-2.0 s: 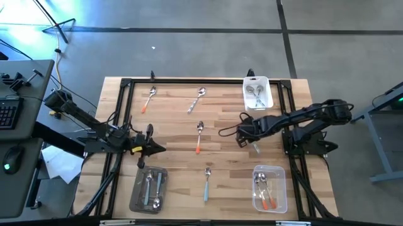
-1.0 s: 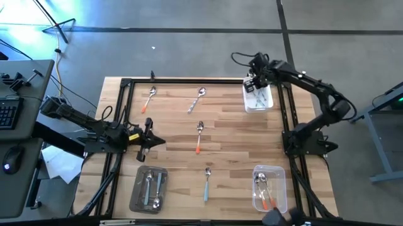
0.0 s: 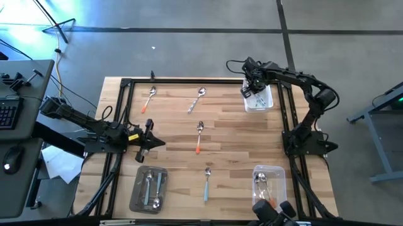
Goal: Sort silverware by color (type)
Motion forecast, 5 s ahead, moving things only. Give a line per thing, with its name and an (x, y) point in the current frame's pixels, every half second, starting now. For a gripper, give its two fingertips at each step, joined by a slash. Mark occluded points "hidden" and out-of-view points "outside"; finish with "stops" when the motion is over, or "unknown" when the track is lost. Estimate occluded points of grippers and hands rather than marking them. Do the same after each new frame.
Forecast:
robot's left gripper: (165, 144)/(165, 144) (165, 144)/(165, 144) (167, 136)/(167, 136) (154, 113)/(154, 113) (150, 97)/(150, 98) (146, 94)/(149, 98) (147, 92)/(151, 96) (144, 94)/(148, 97) (144, 89)/(144, 90) (147, 89)/(148, 90) (146, 91)/(150, 93)
robot's right gripper: (254, 91)/(255, 91) (253, 92)/(255, 91) (251, 90)/(251, 90) (227, 101)/(227, 101) (226, 105)/(226, 105) stops

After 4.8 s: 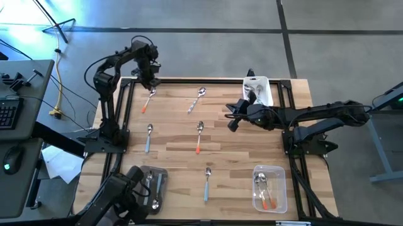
dark gray plastic container: (149, 190) (149, 190) (150, 191) (151, 192) (151, 192) (151, 192) (151, 192) (152, 194) (153, 196) stops
blue-handled spoon: (158, 191) (158, 191) (158, 193) (158, 193) (158, 193) (158, 193) (158, 193) (159, 195) (161, 198) stops
robot's left gripper: (146, 89)/(149, 91) (145, 94)/(150, 96) (148, 95)/(154, 98) (147, 86)/(152, 90) (146, 86)/(151, 91) (150, 86)/(155, 90) (150, 86)/(155, 89) (153, 87)/(155, 88) (153, 86)/(153, 86) (153, 85)/(155, 86) (151, 88)/(156, 91)

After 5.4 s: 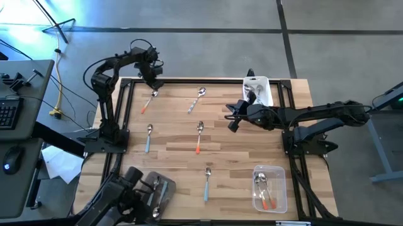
dark gray plastic container: (155, 198) (155, 199) (155, 200) (153, 201) (153, 201) (153, 201) (153, 198) (153, 195) (153, 188) stops
blue-handled spoon: (153, 192) (154, 193) (154, 194) (154, 196) (154, 196) (154, 196) (153, 192) (152, 187) (151, 181) stops
blue-handled spoon: (161, 199) (161, 202) (160, 203) (159, 205) (159, 205) (159, 205) (160, 200) (161, 194) (162, 188) stops
robot's left gripper: (154, 89)/(157, 91) (155, 88)/(157, 89) (153, 84)/(153, 84) (158, 74)/(158, 74) (156, 112)/(156, 112) (156, 161)/(156, 161) (161, 179)/(161, 179) (161, 169)/(161, 169) (151, 155)/(151, 155) (171, 168)/(171, 168) (157, 180)/(157, 180)

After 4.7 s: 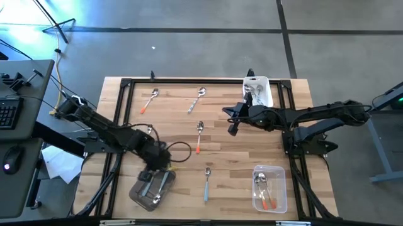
dark gray plastic container: (152, 188) (152, 188) (161, 181) (163, 179) (164, 178) (164, 178) (167, 179) stops
blue-handled spoon: (150, 181) (150, 181) (157, 178) (159, 176) (159, 175) (159, 175) (161, 178) stops
blue-handled spoon: (162, 187) (162, 187) (168, 183) (170, 181) (171, 180) (171, 180) (175, 180) stops
robot's left gripper: (160, 169)/(160, 169) (169, 178)/(169, 178) (181, 168)/(181, 168) (173, 147)/(173, 147) (157, 152)/(157, 152) (146, 175)/(146, 175) (148, 179)/(148, 179) (154, 118)/(154, 118) (151, 97)/(151, 97) stops

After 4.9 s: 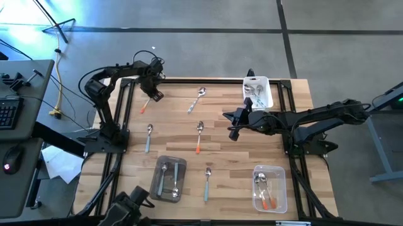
orange-handled spoon: (149, 101) (159, 95) (169, 89) (176, 96) (178, 102) (179, 102) hidden (234, 179) hidden hidden hidden
orange-handled spoon: (199, 137) (199, 137) (199, 137) (199, 137) (199, 137) (199, 137) (199, 134) (197, 129) stops
robot's left gripper: (149, 95)/(152, 97) (151, 91)/(151, 91) (169, 86)/(169, 86) (177, 93)/(177, 93) (178, 99)/(178, 99) (178, 101)/(178, 101) (178, 101)/(179, 107) (179, 106)/(179, 114) (181, 114)/(181, 121) (182, 118)/(181, 124) (182, 119)/(182, 125)
robot's right gripper: (223, 114)/(223, 114) (224, 115)/(224, 115) (222, 114)/(222, 114) (191, 118)/(194, 114) (181, 107)/(186, 102) (183, 103)/(184, 103) (200, 107)/(200, 107) (229, 138)/(229, 138) (232, 171)/(236, 165) (234, 181)/(236, 176) (232, 182)/(232, 182)

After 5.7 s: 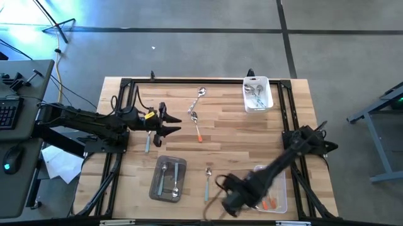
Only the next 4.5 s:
orange-handled spoon: (247, 200) (254, 196) (261, 193) (268, 189) stops
dark gray plastic container: (168, 180) (168, 180) (168, 180) (168, 180) (167, 180) (167, 180) (166, 181) (163, 183) (160, 186) (159, 186)
blue-handled spoon: (162, 179) (162, 179) (162, 179) (162, 179) (162, 179) (161, 179) (161, 180) (158, 182) (155, 185) (154, 186)
blue-handled spoon: (176, 180) (176, 180) (176, 180) (176, 180) (175, 181) (175, 181) (175, 182) (172, 183) (170, 185) (169, 186)
robot's left gripper: (182, 122)/(181, 128) (182, 125)/(181, 131) (182, 127)/(181, 133) (175, 135)/(175, 137) (176, 150)/(176, 150) (169, 147)/(169, 147) (166, 140)/(166, 140) stops
robot's right gripper: (239, 195)/(239, 195) (269, 192)/(269, 192) (264, 185)/(265, 185) (258, 173)/(261, 170) (216, 149)/(216, 149) (194, 154)/(194, 154) (180, 162)/(180, 162) (181, 158)/(181, 158) (208, 159)/(208, 159) (211, 181)/(214, 178)

